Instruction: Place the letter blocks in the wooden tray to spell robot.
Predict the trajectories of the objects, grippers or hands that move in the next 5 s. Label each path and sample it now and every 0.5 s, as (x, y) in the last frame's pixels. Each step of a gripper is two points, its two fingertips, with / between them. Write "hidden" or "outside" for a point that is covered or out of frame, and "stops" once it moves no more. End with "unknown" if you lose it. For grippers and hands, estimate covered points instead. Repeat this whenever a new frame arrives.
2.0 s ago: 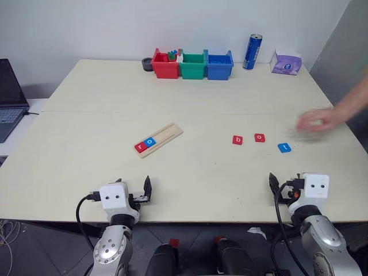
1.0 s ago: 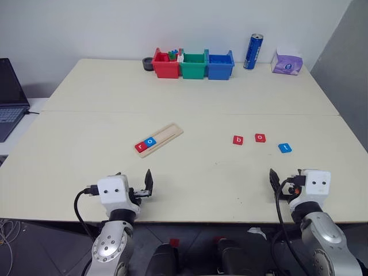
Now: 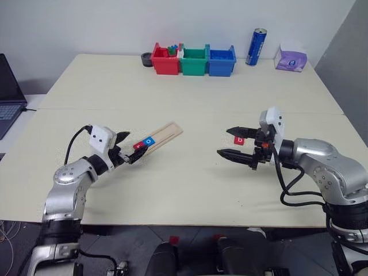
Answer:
wooden tray: (158, 140) (158, 140) (160, 142) (175, 153) (191, 164) (197, 168) stops
red letter r block: (141, 147) (139, 147) (141, 149) (156, 156) (170, 164) (175, 167) stops
blue letter o block: (149, 142) (148, 142) (151, 144) (166, 153) (181, 162) (187, 166) stops
left gripper: (131, 132)/(148, 146) (138, 134)/(152, 148) (142, 140)/(155, 154) (159, 148)/(167, 165) (175, 156)/(178, 175) (182, 158)/(183, 179) (183, 156)/(184, 179) (181, 148)/(187, 171) (179, 139)/(190, 161) (174, 132)/(187, 154) (172, 131)/(186, 152)
right gripper: (217, 151)/(226, 131) (215, 148)/(226, 129) (216, 147)/(228, 128) (218, 147)/(229, 129) (219, 148)/(230, 130) (219, 149)/(231, 131) (219, 150)/(232, 131) (219, 147)/(237, 134) (220, 145)/(243, 138) (223, 140)/(251, 139) (224, 140)/(250, 139)

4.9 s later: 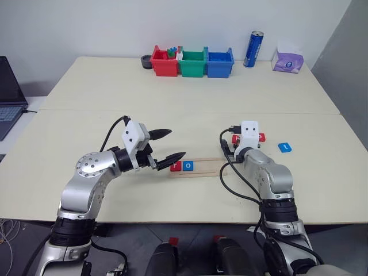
red letter b block: (237, 140) (239, 139) (244, 154) (244, 168) (246, 172) (243, 170) (244, 171) (244, 171) (237, 168) (212, 158) (204, 162)
left gripper: (172, 131)/(186, 152) (173, 131)/(186, 154) (181, 146)/(190, 172) (188, 155)/(195, 183) (191, 156)/(197, 185) (197, 158)/(201, 187) (197, 159)/(202, 188) (197, 159)/(201, 189) (196, 160)/(199, 190) (158, 155)/(162, 182) (156, 155)/(161, 181)
right gripper: (222, 140)/(251, 139) (232, 140)/(247, 140) (239, 156)/(251, 155) (236, 169)/(253, 167) (228, 154)/(244, 140) (232, 179)/(237, 155) (235, 181)/(238, 159) (237, 179)/(240, 163) (234, 173)/(236, 162) (210, 164)/(211, 152) (202, 167)/(204, 155)

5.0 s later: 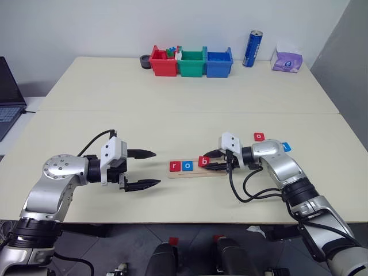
right gripper: (202, 167)/(204, 155) (197, 169)/(198, 158) (197, 170)/(198, 159) (197, 175)/(198, 153) (198, 162)/(198, 155) (196, 157)/(196, 155) (194, 156)/(194, 154) (193, 155)/(193, 153) (191, 154)/(192, 152) (192, 155)/(192, 153) (192, 159)/(193, 158)

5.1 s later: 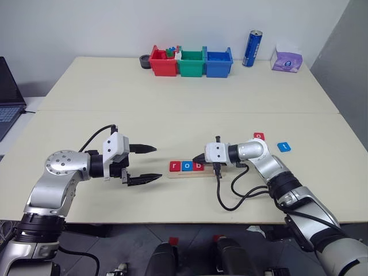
red letter o block: (259, 137) hidden (259, 137) (259, 137) (259, 137) (257, 141) (252, 156) (248, 170) stops
left gripper: (157, 150)/(163, 175) (158, 148)/(164, 174) (185, 134)/(195, 159) (191, 132)/(204, 155) (191, 133)/(204, 156) (194, 136)/(205, 161) (197, 146)/(205, 174) (197, 155)/(203, 184) (196, 156)/(201, 185) (198, 156)/(202, 186) (199, 159)/(200, 190)
right gripper: (192, 160)/(193, 159) (197, 145)/(197, 143) (229, 133)/(244, 123) (250, 136)/(277, 136) (247, 136)/(273, 137) (251, 141)/(263, 141) (246, 157)/(259, 156) (240, 169)/(253, 165) (238, 169)/(250, 155) (238, 179)/(247, 159) (236, 181)/(243, 163)

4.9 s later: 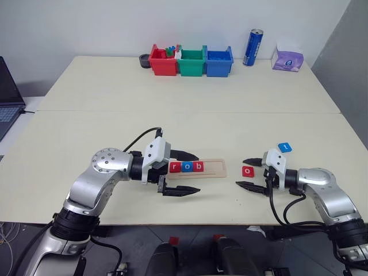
red letter o block: (248, 171) (246, 172) (216, 164) (205, 164) (207, 164) stops
left gripper: (200, 159)/(201, 190) (197, 159)/(199, 190) (175, 152)/(177, 181) (165, 151)/(169, 178) (167, 150)/(171, 178) (169, 149)/(173, 177) (170, 149)/(173, 177) (170, 148)/(174, 176) (170, 147)/(174, 175) (188, 142)/(195, 169) (212, 136)/(222, 162)
right gripper: (235, 182)/(243, 162) (240, 178)/(243, 167) (210, 169)/(212, 158) (200, 169)/(202, 158) (202, 169)/(203, 157) (204, 169)/(204, 157) (206, 166)/(208, 153) (210, 162)/(213, 146) (214, 157)/(218, 139) (238, 147)/(249, 135) (269, 147)/(286, 144)

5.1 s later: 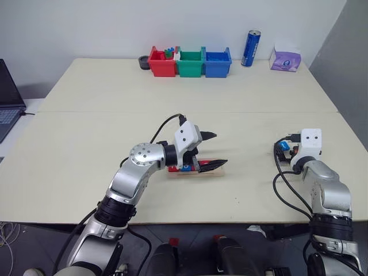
blue letter t block: (283, 146) (284, 147) (262, 152) (252, 159) (242, 166) (237, 168) (237, 168) (236, 167) (225, 163) (223, 165) (221, 165)
left gripper: (217, 135)/(228, 160) (213, 134)/(224, 159) (207, 143)/(215, 170) (201, 148)/(209, 175) (195, 152)/(203, 179) (194, 153)/(201, 180) (194, 152)/(201, 180) (193, 151)/(199, 179) (183, 147)/(188, 174) stops
right gripper: (275, 147)/(294, 146) (278, 148)/(290, 147) (256, 154)/(269, 152) (245, 145)/(262, 140) (233, 137)/(255, 127) (228, 165)/(238, 144) (234, 178)/(238, 158) (233, 174)/(236, 161) (222, 168)/(224, 157) (221, 171)/(222, 159) (220, 170)/(221, 159)

